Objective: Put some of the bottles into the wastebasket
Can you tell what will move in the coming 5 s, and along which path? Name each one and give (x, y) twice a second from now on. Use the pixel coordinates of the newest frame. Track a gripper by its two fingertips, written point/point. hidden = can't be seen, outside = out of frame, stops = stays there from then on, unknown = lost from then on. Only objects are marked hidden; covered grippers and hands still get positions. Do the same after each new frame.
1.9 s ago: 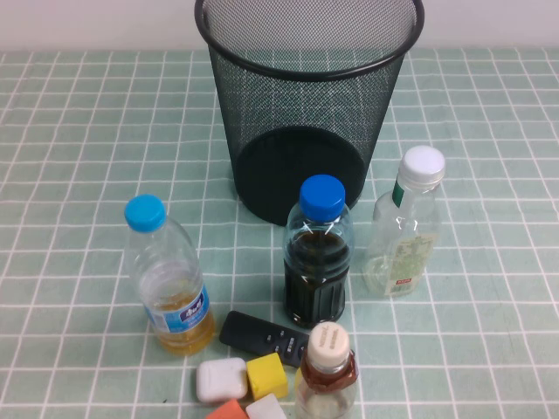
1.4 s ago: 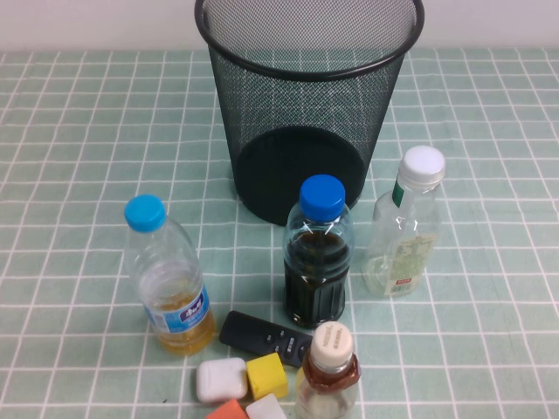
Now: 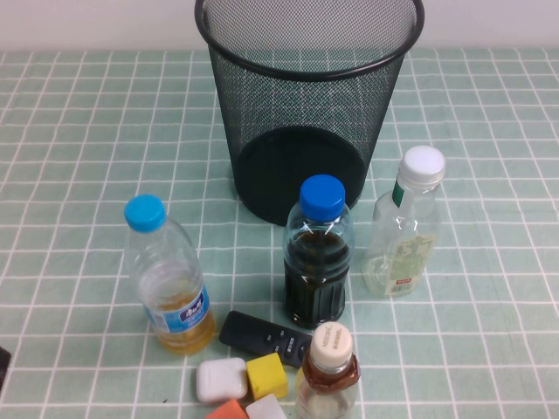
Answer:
small bottle with cream cap and brown neck label: (328, 377) (328, 377) (328, 377) (328, 377) (328, 377) (328, 377) (328, 377) (344, 372) (409, 241) hidden hidden
left gripper: (10, 355)/(4, 349) (67, 316)/(59, 306) (250, 323)/(244, 310) (324, 342)/(311, 327) (378, 348)/(336, 316) (384, 338)/(336, 307) (377, 343)/(336, 312) (400, 342)/(368, 305) (496, 211)/(454, 155) outside outside

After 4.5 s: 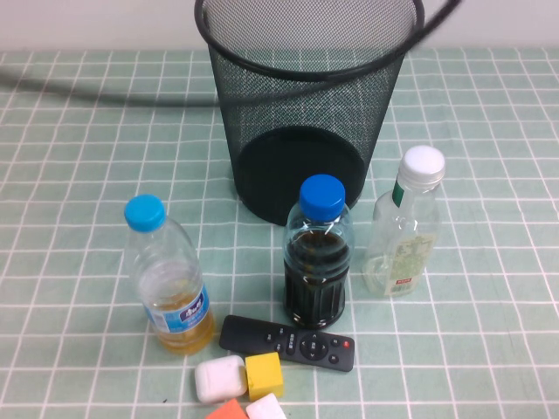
small bottle with cream cap and brown neck label: hidden hidden hidden (284, 146) (298, 146) (313, 145) (293, 173) (296, 168) (306, 161) (308, 157) (308, 157)
left gripper: outside outside outside (285, 60)/(305, 44) (194, 82)/(198, 65) (102, 105)/(92, 87) (3, 296)/(0, 291) (74, 373)/(62, 362) (79, 379)/(68, 370) stops
right gripper: outside outside outside outside outside outside outside outside (552, 197)/(555, 181) (459, 197)/(480, 178) (393, 162)/(447, 138)

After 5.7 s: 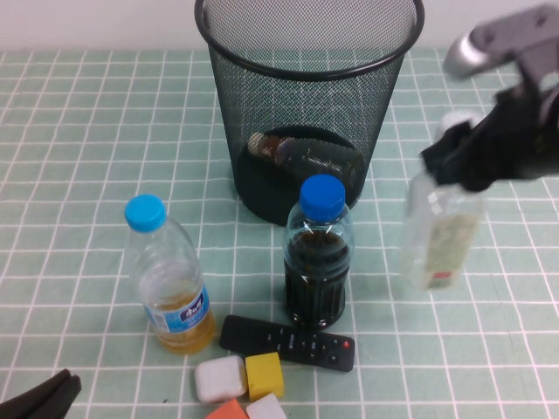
small bottle with cream cap and brown neck label: (308, 157) (308, 157) (308, 157) (307, 155) (302, 162) (314, 160) (334, 158) (326, 168) (326, 172) (331, 160) (333, 157)
clear bottle with white cap and green label: (445, 209) (524, 9) (317, 7) (321, 100) (348, 22) (379, 41) (391, 77) (321, 91) (321, 122) (338, 138) (342, 142)
black mesh wastebasket: (306, 98) (306, 98) (306, 98) (306, 98) (306, 98) (344, 97) (404, 94) (337, 96) stops
right gripper: (424, 159)/(461, 127) outside outside (301, 31)/(338, 24) outside outside (381, 24)/(411, 14) (308, 44)/(334, 19) (298, 49)/(318, 16) (336, 25)/(344, 6) (378, 17)/(383, 3)

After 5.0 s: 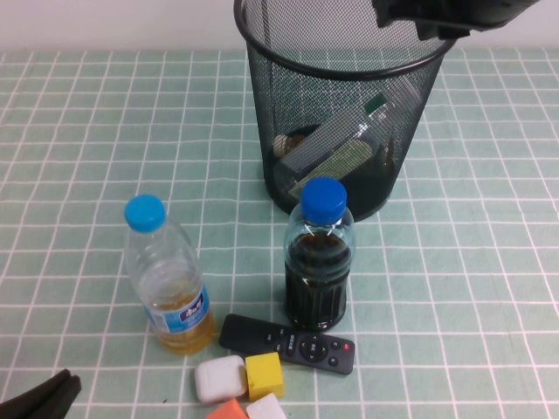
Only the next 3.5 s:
right gripper: (378, 17)/(383, 3) (507, 52)/(520, 13) outside outside outside outside outside outside

